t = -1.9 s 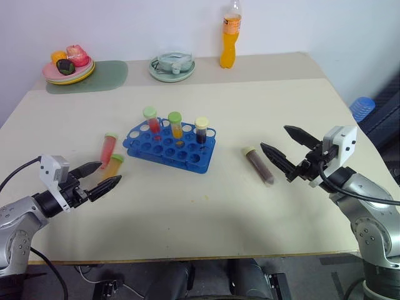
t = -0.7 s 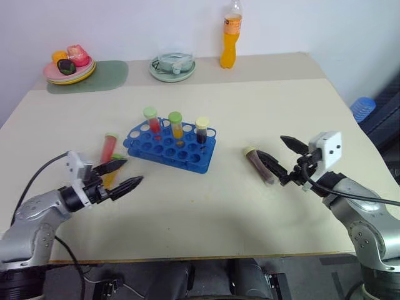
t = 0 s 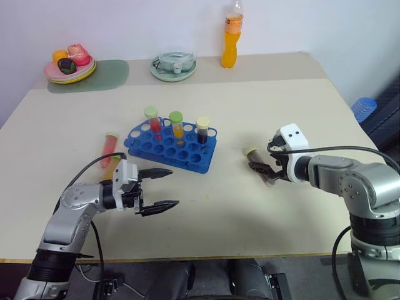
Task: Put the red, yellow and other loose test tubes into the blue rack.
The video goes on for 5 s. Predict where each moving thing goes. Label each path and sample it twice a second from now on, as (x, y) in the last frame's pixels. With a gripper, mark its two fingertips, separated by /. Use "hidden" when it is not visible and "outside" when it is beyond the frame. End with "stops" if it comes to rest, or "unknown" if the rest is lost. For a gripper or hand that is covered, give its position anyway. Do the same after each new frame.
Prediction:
dark test tube with cream cap: (259, 166) (261, 166) (263, 156) (216, 127) (225, 138) (247, 159) (270, 179) (270, 181) (270, 181) (270, 181) (249, 157)
left gripper: (173, 172)/(179, 201) (186, 168)/(193, 197) (189, 163)/(199, 186) (163, 143)/(178, 159) (159, 139)/(175, 155) (161, 140)/(177, 157) (163, 140)/(179, 159) (174, 167)/(179, 195) (182, 180)/(181, 212) (185, 180)/(185, 213) (180, 175)/(183, 205)
right gripper: (248, 164)/(269, 152) (256, 167)/(266, 160) (256, 159)/(268, 150) (207, 133)/(221, 125) (216, 144)/(230, 134) (239, 163)/(252, 153) (262, 182)/(274, 171) (262, 184)/(274, 173) (259, 181)/(272, 172) (257, 179)/(269, 172) (238, 157)/(249, 149)

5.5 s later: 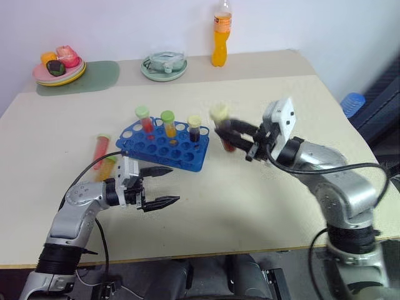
dark test tube with cream cap: (224, 127) (198, 125) (181, 138) (178, 141) (184, 142) (179, 146) (181, 148) (182, 151) (185, 151) stops
yellow test tube with green cap: (105, 173) (100, 176) (99, 176) (99, 176) (98, 177) (97, 179) (98, 178) (99, 178) (101, 178) (110, 179) (116, 179)
red test tube with pale green cap: (101, 152) (95, 155) (94, 156) (94, 156) (94, 156) (92, 158) (94, 157) (95, 157) (96, 156) stops
left gripper: (173, 169)/(180, 197) (160, 155)/(171, 178) (151, 153)/(164, 174) (149, 153)/(163, 174) (148, 152)/(163, 173) (147, 152)/(162, 172) (137, 152)/(156, 168) (127, 151)/(149, 163) (117, 151)/(127, 152) (119, 165)/(126, 168) (126, 172)/(133, 177)
right gripper: (214, 129)/(225, 119) (188, 122)/(203, 115) (172, 136)/(186, 130) (168, 139)/(183, 133) (175, 139)/(190, 133) (173, 146)/(187, 138) (190, 159)/(205, 144) (207, 172)/(222, 150) (219, 164)/(233, 137) (214, 168)/(225, 137) (207, 179)/(216, 146)

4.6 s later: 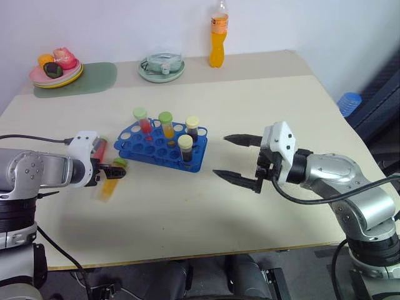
yellow test tube with green cap: (112, 179) (117, 179) (118, 179) (123, 165) (129, 147) (136, 130) (159, 128) (166, 133) (167, 137) (166, 142) (165, 144)
left gripper: (120, 169)/(126, 172) (127, 173)/(134, 178) (126, 166)/(135, 172) (127, 152)/(139, 158) (128, 133)/(143, 139) (129, 115)/(148, 121) (151, 116)/(169, 121) (159, 122)/(176, 126) (162, 127)/(177, 130) (160, 127)/(181, 139) (129, 113)/(153, 122)
right gripper: (212, 170)/(223, 137) (206, 182)/(214, 148) (211, 186)/(219, 154) (213, 186)/(222, 154) (217, 184)/(226, 153) (221, 182)/(230, 152) (226, 178)/(239, 150) (229, 175)/(244, 147) (231, 176)/(245, 149) (230, 175)/(245, 149) (227, 175)/(240, 149)

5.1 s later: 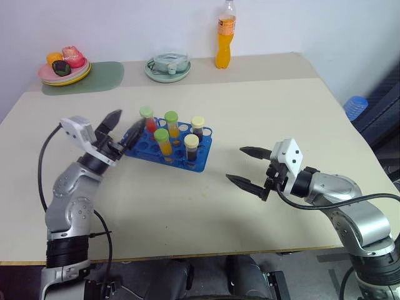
red test tube with pale green cap: (104, 152) (104, 152) (102, 153) (102, 153) (101, 155) (101, 106) (102, 50) (126, 106) (136, 123) (138, 127) (139, 131)
left gripper: (121, 109)/(146, 118) (99, 122)/(106, 120) (109, 139)/(116, 144) (106, 142)/(113, 149) (104, 146)/(111, 150) (97, 97)/(109, 98) (90, 41)/(110, 40) (118, 96)/(135, 98) (129, 112)/(145, 114) (132, 117)/(147, 120) (133, 122)/(149, 126)
right gripper: (226, 174)/(239, 149) (222, 175)/(235, 148) (221, 177)/(233, 149) (222, 178)/(234, 151) (222, 176)/(235, 149) (220, 175)/(233, 148) (219, 176)/(232, 150) (220, 179)/(233, 154) (222, 180)/(236, 155) (226, 178)/(240, 153) (230, 176)/(245, 152)

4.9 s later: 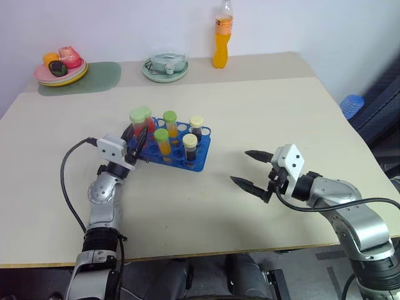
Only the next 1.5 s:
left gripper: (133, 122)/(148, 125) (132, 122)/(152, 129) (132, 122)/(155, 134) (129, 126)/(157, 139)

